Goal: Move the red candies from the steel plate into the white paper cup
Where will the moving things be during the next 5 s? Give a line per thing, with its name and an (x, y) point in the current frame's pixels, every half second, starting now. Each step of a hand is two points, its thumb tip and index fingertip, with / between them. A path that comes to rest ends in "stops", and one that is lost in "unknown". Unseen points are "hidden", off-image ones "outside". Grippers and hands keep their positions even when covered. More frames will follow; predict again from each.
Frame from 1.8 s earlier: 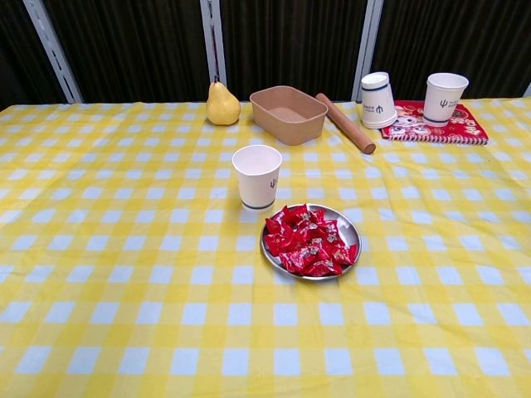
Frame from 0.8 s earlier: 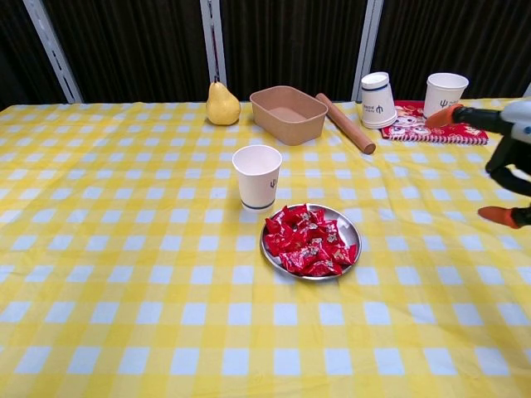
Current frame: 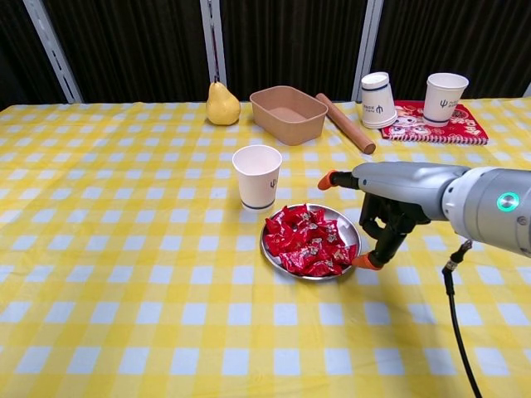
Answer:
red wrapped candy: (278, 227) (278, 227) (278, 227) (278, 228) (277, 229) (275, 231) (273, 237) (267, 225) (253, 182) (233, 148) (218, 145)
red wrapped candy: (297, 239) (297, 239) (296, 238) (295, 238) (294, 238) (297, 240) (298, 238) (295, 220) (282, 175) (259, 139) (240, 135)
red wrapped candy: (295, 260) (295, 260) (294, 260) (292, 260) (289, 261) (292, 262) (293, 260) (288, 243) (275, 199) (255, 164) (239, 159)
robot hand: (353, 261)/(319, 187) (329, 265)/(300, 195) (316, 268)/(292, 204) (308, 270)/(289, 218) (304, 268)/(287, 226) (300, 257)/(284, 229) (296, 252)/(288, 232) (289, 232)/(287, 217) (277, 188)/(274, 172) (256, 153)/(254, 137) (238, 148)/(238, 134)

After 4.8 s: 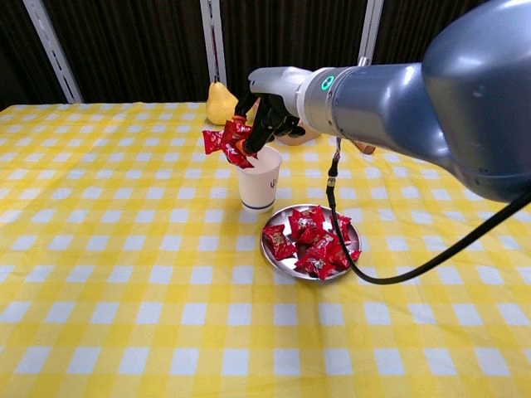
red wrapped candy: (216, 141) (222, 150) (221, 154) (218, 160) (213, 213) (207, 222) stops
red wrapped candy: (239, 131) (242, 141) (241, 145) (240, 139) (240, 139) (239, 142) (242, 156) (262, 172) (262, 172) hidden hidden
red wrapped candy: (237, 156) (241, 163) (241, 167) (240, 163) hidden hidden hidden hidden hidden hidden hidden
robot hand: (236, 144)/(236, 129) (241, 153)/(241, 141) (240, 158)/(241, 145) (237, 151)/(240, 139) (237, 150)/(239, 139) (239, 154)/(235, 135) (239, 160)/(233, 132) (235, 159)/(230, 125) (215, 176)/(204, 139) (222, 215)/(212, 187) (220, 232)/(212, 205)

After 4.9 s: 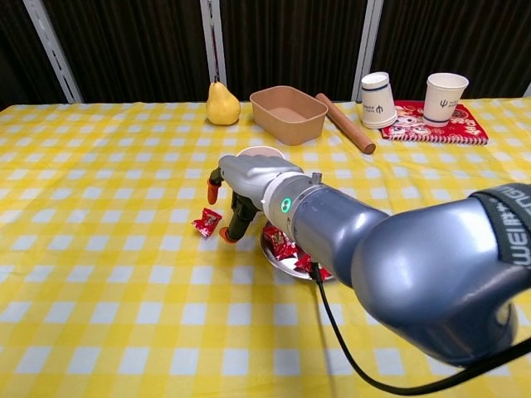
red wrapped candy: (207, 222) (207, 222) (206, 224) (204, 225) (201, 228) (201, 229) (202, 232) (200, 227) (215, 190) (254, 132) (265, 138)
robot hand: (221, 231)/(212, 203) (218, 235)/(212, 214) (216, 239)/(210, 217) (217, 241)/(211, 220) (213, 242)/(208, 222) (211, 240)/(207, 220) (210, 238)/(209, 227) (207, 232)/(209, 227) (223, 194)/(224, 189) (261, 137)/(263, 132) (273, 143)/(274, 139)

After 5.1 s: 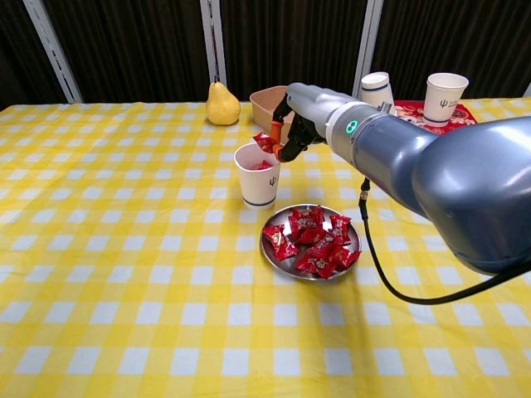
red wrapped candy: (266, 143) (260, 169) stops
red wrapped candy: (324, 245) (324, 245) (324, 245) (324, 245) (324, 245) (324, 245) (323, 245) (320, 249) (311, 226) (299, 193) (270, 149)
red wrapped candy: (315, 266) (315, 266) (315, 266) (315, 266) (315, 266) (315, 266) (315, 266) (302, 266) stops
robot hand: (274, 148)/(275, 143) (270, 151)/(265, 138) (313, 176)/(299, 147) (365, 230)/(338, 167) (356, 249)/(333, 197) (340, 258)/(318, 211) (333, 261)/(314, 220) (322, 260)/(321, 243) (310, 236)/(313, 222) (298, 203)/(302, 189) (270, 160)/(275, 145)

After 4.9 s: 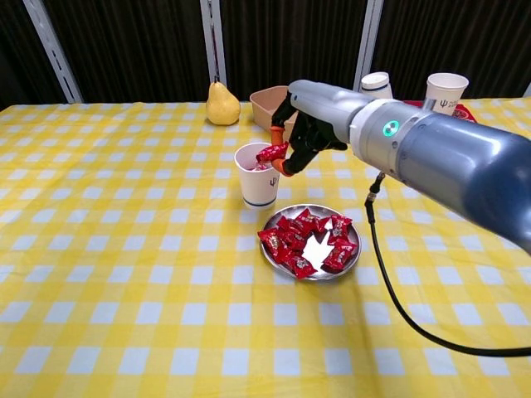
red wrapped candy: (272, 153) (261, 144) (255, 166) (254, 169) stops
red wrapped candy: (339, 229) (339, 229) (339, 229) (339, 229) (339, 229) (339, 229) (339, 229) (341, 233) (341, 234) (343, 240) (342, 234)
red wrapped candy: (339, 256) (339, 256) (339, 256) (339, 256) (339, 256) (338, 256) (338, 256) (334, 259) (333, 260) (329, 262) (326, 263)
robot hand: (273, 163)/(277, 148) (263, 150)/(266, 137) (265, 160)/(263, 146) (278, 170)/(270, 149) (321, 222)/(308, 196) (343, 232)/(329, 201) (343, 241)/(332, 213) (340, 245)/(329, 220) (338, 247)/(328, 224) (334, 250)/(333, 237) (329, 242)/(333, 235)

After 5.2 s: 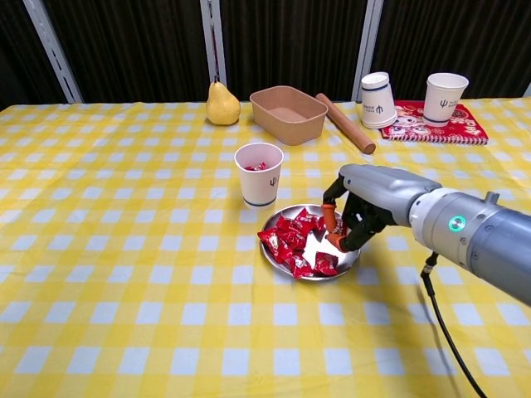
red wrapped candy: (340, 229) (316, 153) (278, 146) (262, 154) (261, 162) stops
red wrapped candy: (326, 264) (326, 264) (326, 264) (326, 264) (326, 264) (326, 264) (326, 264) (316, 263) (308, 262) (304, 262) (304, 259)
red wrapped candy: (299, 265) (299, 265) (299, 265) (299, 265) (299, 265) (299, 265) (299, 265) (293, 263) (287, 260) (283, 258) (283, 258)
robot hand: (327, 236)/(331, 230) (300, 161)/(306, 154) (265, 152)/(270, 146) (249, 155)/(251, 147) (257, 164)/(251, 149) (312, 214)/(299, 185) (327, 253)/(313, 217) (313, 256)/(302, 223) (300, 252)/(291, 221) (292, 251)/(282, 218) (298, 265)/(287, 226)

